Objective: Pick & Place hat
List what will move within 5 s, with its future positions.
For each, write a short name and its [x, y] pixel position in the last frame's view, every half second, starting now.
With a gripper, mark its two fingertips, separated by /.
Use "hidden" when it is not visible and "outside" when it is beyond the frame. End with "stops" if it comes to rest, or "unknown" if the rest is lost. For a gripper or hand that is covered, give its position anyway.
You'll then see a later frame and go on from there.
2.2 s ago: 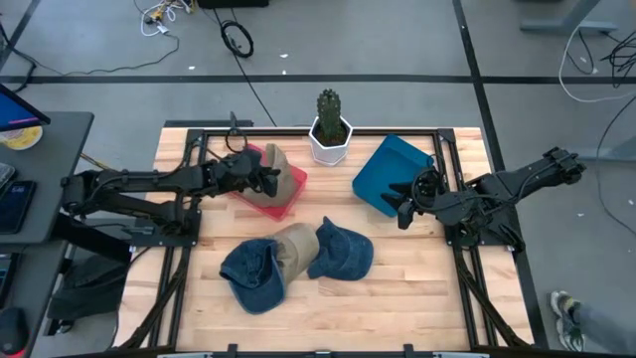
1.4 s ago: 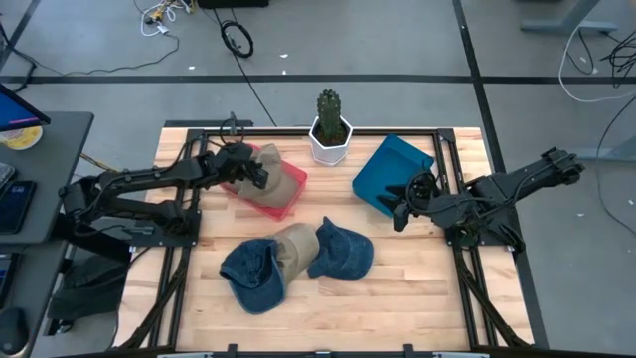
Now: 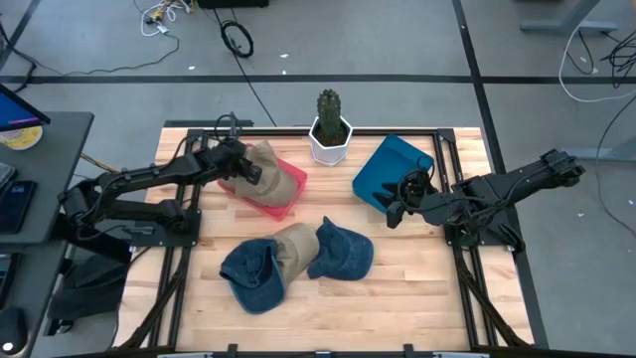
blue denim cap: [341, 252] [341, 252] [341, 252] [341, 252] [341, 252] [341, 252] [341, 252] [339, 251] [337, 249] [344, 249] [352, 242]
robot's left gripper: [248, 161]/[252, 163] [241, 157]/[252, 158] [252, 145]/[256, 148] [264, 174]/[265, 179] [282, 205]/[285, 213] [288, 205]/[293, 213] [294, 197]/[299, 208] [294, 203]/[295, 214] stops
robot's right gripper: [373, 193]/[382, 185] [373, 196]/[381, 188] [375, 203]/[381, 194] [382, 213]/[390, 205] [379, 245]/[388, 243] [380, 247]/[385, 249] [371, 253]/[376, 256] [356, 257]/[362, 261] [354, 256]/[356, 257] [361, 255]/[361, 255] [375, 246]/[375, 246]

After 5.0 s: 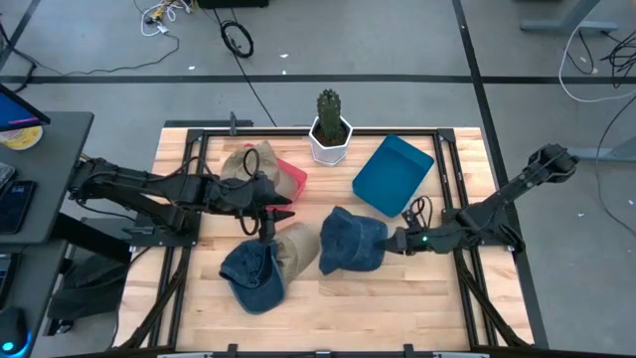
blue denim cap: [352, 242] [355, 227] [372, 177] [375, 170] [386, 137] [383, 116] [364, 106] [362, 103] [366, 96] [357, 103] [350, 107]
robot's left gripper: [292, 202]/[294, 213] [296, 183]/[300, 193] [297, 159]/[303, 167] [300, 149]/[305, 157] [295, 128]/[296, 131] [293, 119]/[292, 122] [316, 118]/[315, 124] [326, 121]/[325, 129] [328, 126]/[328, 136] stops
robot's right gripper: [375, 246]/[375, 246] [383, 232]/[383, 232] [403, 195]/[402, 195] [405, 192]/[405, 192] [412, 168]/[411, 168] [402, 148]/[401, 148] [382, 141]/[382, 140] [383, 139]/[383, 139] [385, 134]/[385, 133] [380, 137]/[380, 137] [370, 143]/[370, 142]

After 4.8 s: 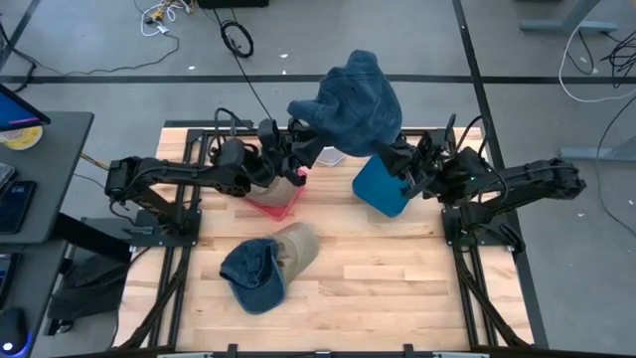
blue denim cap: [352, 106] [348, 108] [346, 109] [348, 117] [351, 125] [356, 151] [362, 177] [358, 194] [346, 204] [341, 211] [340, 217]
robot's left gripper: [331, 125]/[331, 134] [331, 131]/[331, 132] [332, 133]/[332, 133] [333, 138]/[333, 139] [337, 150]/[337, 150] [346, 180]/[346, 181] [346, 200]/[346, 201] [341, 205]/[341, 206] [326, 215]/[326, 215] [317, 231]/[317, 231] [316, 234]/[316, 235]
robot's right gripper: [373, 141]/[373, 141] [371, 142]/[370, 142] [370, 144]/[368, 141] [376, 156]/[367, 142] [387, 160]/[383, 147] [410, 162]/[406, 151] [419, 154]/[415, 144] [404, 162]/[400, 154] [375, 183]/[371, 171] [363, 191]/[359, 177] [349, 211]/[343, 200]

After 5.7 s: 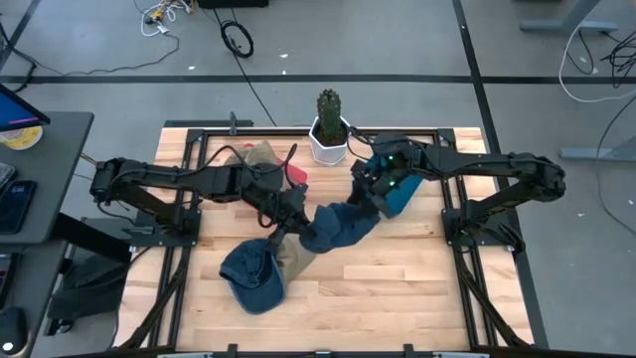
blue denim cap: [340, 226] [338, 226] [341, 222] [361, 228] [372, 199] [387, 178] [397, 165] [399, 163] [397, 167] [395, 170] [393, 174]
robot's left gripper: [316, 234]/[316, 235] [314, 234]/[314, 234] [319, 225]/[318, 228] [323, 206]/[322, 217] stops
robot's right gripper: [346, 219]/[343, 213] [359, 225]/[359, 225] [369, 226]/[369, 226] [371, 225]/[371, 225] [385, 191]/[385, 191] [391, 166]/[391, 166] [395, 153]/[395, 153] [393, 153]/[393, 153] [390, 162]/[390, 162] [386, 168]/[386, 168] [393, 162]/[393, 162]

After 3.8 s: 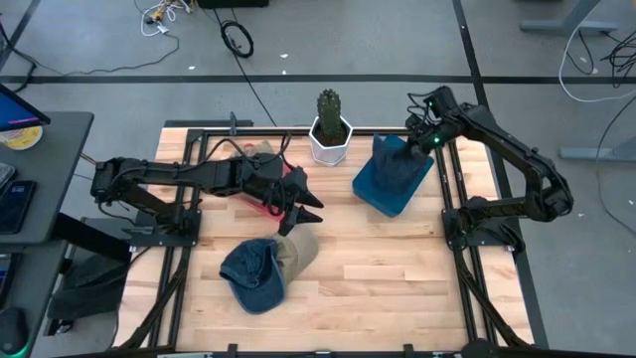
robot's right gripper: [392, 158]/[392, 158] [386, 163]/[386, 163] [390, 165]/[390, 165] [392, 156]/[392, 156] [393, 154]/[393, 154] [398, 147]/[399, 147] [401, 149]/[401, 149] [406, 152]/[406, 151] [409, 148]/[417, 138] [411, 138]/[421, 130] [413, 165]/[413, 164]

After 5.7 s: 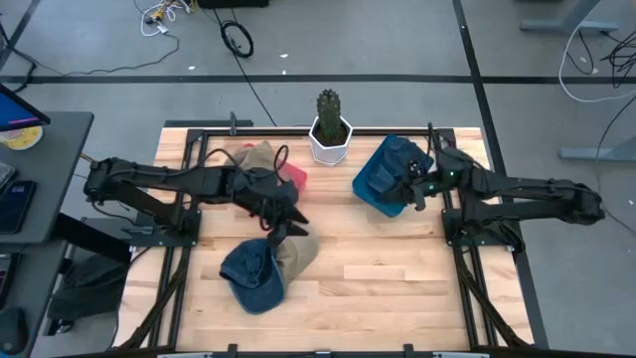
blue denim cap: [254, 274] [254, 274] [254, 274] [254, 274] [254, 275] [254, 275] [252, 275] [253, 269] [255, 256] [253, 257] [268, 250]
tan baseball cap: [288, 254] [288, 254] [288, 254] [288, 254] [288, 254] [289, 253] [290, 253] [298, 251] [309, 249] stops
robot's left gripper: [309, 223]/[308, 234] [268, 242]/[272, 249] [257, 239]/[271, 246] [267, 245]/[282, 251] [266, 246]/[280, 251] [270, 248]/[275, 250] [271, 252]/[272, 252] [267, 247]/[268, 247] [262, 239]/[262, 239] [256, 241]/[257, 241] [263, 241]/[263, 241]

